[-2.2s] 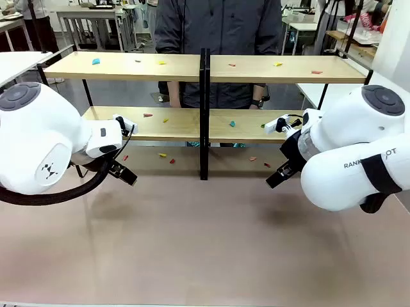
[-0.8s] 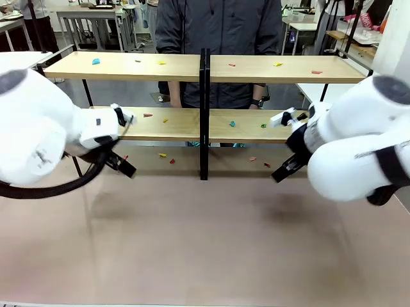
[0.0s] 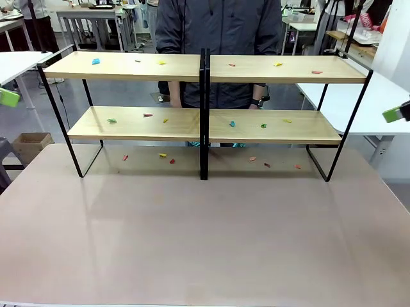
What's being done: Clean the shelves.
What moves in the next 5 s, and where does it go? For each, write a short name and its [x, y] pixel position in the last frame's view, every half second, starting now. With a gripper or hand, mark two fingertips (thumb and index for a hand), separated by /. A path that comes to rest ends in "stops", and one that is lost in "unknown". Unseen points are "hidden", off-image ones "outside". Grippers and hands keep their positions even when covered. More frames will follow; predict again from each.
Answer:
turquoise microfiber duster: [231, 142] [231, 142] [231, 139] [240, 119] [249, 61] [263, 16] [275, 4] [291, 5] [298, 17] [300, 24] [299, 23]
hand on the right: [244, 124]/[249, 131] [244, 124]/[249, 131] [245, 122]/[250, 129] [254, 106]/[257, 116] [263, 64]/[262, 76] [268, 15]/[264, 24] [276, 0]/[273, 3] [275, 11]/[283, 9] [274, 26]/[286, 22] [273, 34]/[286, 30] [273, 33]/[286, 29]
robot's left gripper: [14, 101]/outside outside [4, 53]/outside [9, 60]/outside [11, 63]/outside [13, 67]/outside [16, 70]/[0, 63] stops
robot's right gripper: outside/[389, 115] outside outside/[408, 86] outside/[404, 84] outside outside outside outside outside [409, 1]/outside [383, 22]/outside

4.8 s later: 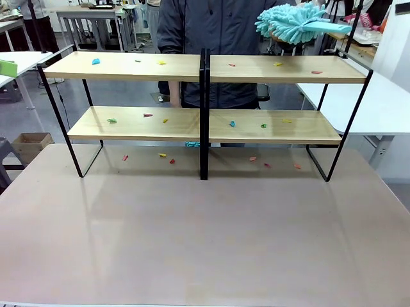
turquoise microfiber duster: [299, 23] [299, 23] [295, 24] [293, 24] [295, 23] [297, 19] [301, 14] [329, 56] [358, 98] [375, 114] [385, 80]
turquoise microfiber duster: [193, 141] [193, 141] [193, 141] [193, 141] [194, 141] [195, 141] [196, 141] [195, 141] [193, 141] [191, 140] [201, 135]
hand on the left: [182, 123]/[177, 129] [182, 123]/[177, 129] [182, 123]/[178, 129] [183, 123]/[178, 129] [183, 123]/[178, 129] [184, 123]/[180, 129] [186, 123]/[182, 129] [185, 129]/[181, 135] [184, 135]/[180, 141] [184, 138]/[180, 145] [189, 133]/[185, 141]
hand on the right: [273, 33]/[286, 29] [273, 33]/[286, 29] [272, 32]/[285, 28] [271, 31]/[284, 27] [272, 30]/[284, 26] [273, 39]/[284, 38] [275, 63]/[282, 69] [269, 93]/[275, 99] [263, 124]/[268, 130] [259, 143]/[263, 148] [255, 134]/[259, 141]
robot's right gripper: [404, 3]/outside [333, 45]/[327, 5] [319, 45]/[311, 4] [310, 34]/[308, 22] [305, 31]/[305, 30] [311, 33]/[310, 28] [325, 23]/[324, 17] outside outside outside outside

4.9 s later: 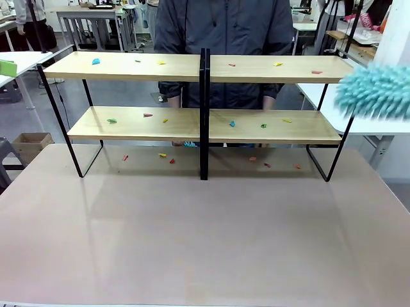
turquoise microfiber duster: [383, 91] [394, 32] [393, 36] [393, 36] [383, 64] [358, 134] [333, 204] [280, 188] [228, 173] [183, 154] [172, 127]
turquoise microfiber duster: [192, 140] [236, 114] [246, 127] [225, 100] [206, 78] [190, 62] [174, 46] [137, 44] [101, 42] [74, 41] [81, 42]
blue paper scrap: [96, 61] [96, 61] [96, 61] [96, 61] [96, 61] [96, 61] [96, 61] hidden hidden hidden [55, 176]
small green paper scrap: [138, 61] [138, 61] [138, 61] [138, 61] [138, 61] [138, 61] [138, 61] hidden hidden hidden [66, 156]
yellow paper scrap: [162, 63] [162, 63] [162, 63] [162, 63] [162, 63] [162, 63] [162, 63] hidden hidden hidden [70, 159]
hand on the left: [184, 138]/[181, 145] [206, 117]/[202, 124] [229, 94]/[224, 107] [201, 66]/[196, 73] [182, 45]/[176, 48] [177, 34]/[169, 37] [172, 22]/[161, 25] [148, 24]/[138, 24] [124, 25]/[115, 23] [105, 26]/[100, 25] [115, 31]/[120, 41]
hand on the right: [257, 142]/[261, 148] [249, 104]/[250, 112] [242, 115]/[245, 123] [260, 124]/[265, 132] [269, 129]/[274, 136] [264, 127]/[268, 134] [259, 125]/[263, 132] outside outside outside outside
robot's right gripper: outside outside outside outside outside outside outside [307, 208]/[305, 208] [244, 204]/[240, 205] [217, 180]/[213, 180] [198, 148]/[194, 148]

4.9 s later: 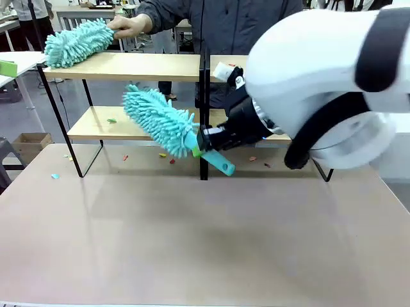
turquoise microfiber duster: [171, 128] [174, 123] [178, 118] [178, 115] [165, 118] [152, 121] [139, 125] [128, 135] [124, 158] [143, 163] [202, 152]
turquoise microfiber duster: [81, 42] hidden hidden hidden hidden hidden hidden hidden [268, 46] [217, 36] [242, 42]
green paper scrap: [112, 121] [112, 121] [112, 121] [112, 121] [112, 121] [112, 121] [110, 121] [99, 123] hidden hidden hidden
pink paper scrap: hidden hidden hidden [146, 115] [138, 117] [129, 118] [122, 119] hidden hidden hidden hidden
yellow paper scrap: hidden hidden hidden [165, 120] hidden hidden hidden hidden hidden [114, 226] [114, 226]
hand on the left: [108, 26]/[115, 36] [141, 54]/[143, 63] [173, 83]/[172, 90] [199, 106]/[195, 111] outside outside outside outside outside [228, 16]/[222, 20] [245, 20]/[238, 24]
hand on the right: outside outside outside outside outside outside [266, 139]/[271, 145] [275, 127]/[279, 134] [281, 125]/[285, 132] [279, 127]/[283, 134] [283, 127]/[288, 134]
robot's right gripper: [199, 154]/[195, 154] [187, 150]/[183, 149] [194, 143]/[189, 142] [182, 140]/[178, 139] [174, 139]/[169, 138] [166, 144]/[162, 143] [150, 144]/[146, 143] [148, 150]/[144, 150] [162, 170]/[158, 170] [181, 166]/[178, 165] [205, 160]/[204, 158]

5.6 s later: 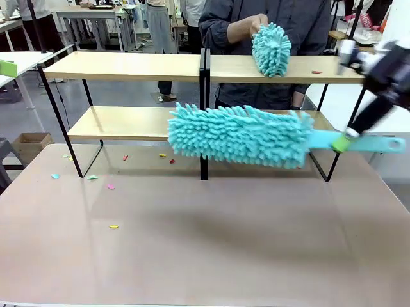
turquoise microfiber duster: [272, 138] [314, 110] [356, 82] [372, 58] [373, 102] [362, 203] [375, 80] [386, 63] [396, 47] [402, 36] [403, 34]
turquoise microfiber duster: [271, 49] [294, 49] [318, 48] [328, 50] [336, 51] [327, 42] [320, 10] hidden hidden hidden hidden
wide red paper scrap: [316, 72] hidden hidden hidden hidden [291, 125] stops
hand on the left: [266, 24]/[258, 29] [281, 26]/[273, 33] [295, 28]/[289, 37] [302, 28]/[300, 38] [307, 27]/[305, 37] [292, 25]/[290, 34] [269, 27]/[271, 33] [239, 69]/[238, 76] [208, 111]/[204, 119] [197, 133]/[193, 141] [198, 130]/[194, 138]
hand on the right: [288, 128]/[293, 135] [289, 128]/[293, 135] [289, 128]/[293, 135] [289, 128]/[294, 135] [290, 129]/[294, 136] [290, 129]/[295, 136] [289, 130]/[293, 137] [281, 134]/[286, 141] [274, 139]/[278, 145] [270, 141]/[274, 147] [270, 134]/[274, 141]
robot's right gripper: [331, 148]/[331, 146] [336, 152]/[337, 151] outside outside outside outside outside outside outside outside outside

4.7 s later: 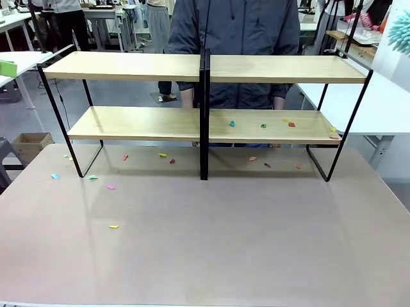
turquoise microfiber duster: [404, 34] [403, 34] [403, 34] [401, 31] [392, 49] [375, 104] [349, 150] [319, 138] [301, 138] [280, 132] [274, 132]
turquoise microfiber duster: hidden hidden hidden [192, 108] [174, 104] [156, 129] [132, 142] [113, 141] [104, 138] [109, 134] [137, 131]
red paper scrap: [125, 157] [125, 157] [125, 157] [125, 157] [125, 157] [125, 157] hidden hidden hidden hidden [85, 156]
red paper scrap: [172, 161] [172, 161] [172, 161] [172, 161] [164, 161] [143, 162] [120, 162] hidden hidden [79, 159] [79, 159]
hand on the left: [197, 136]/[194, 145] [199, 125]/[195, 133] [200, 100]/[197, 108] [189, 80]/[185, 88] [176, 79]/[170, 85] [165, 96]/[159, 98] [151, 106]/[144, 107] [140, 106]/[132, 107] [137, 106]/[128, 107] [142, 106]/[133, 107] [160, 106]/[151, 106]
hand on the right: [270, 142]/[273, 147] [271, 129]/[275, 136] [270, 120]/[274, 128] [271, 119]/[275, 127] [261, 119]/[265, 127] [259, 119]/[263, 126] stops
robot's right gripper: outside outside outside outside outside outside outside [374, 160]/[373, 162] [363, 152]/[362, 155] [319, 151]/[317, 153] [310, 151]/[306, 152]

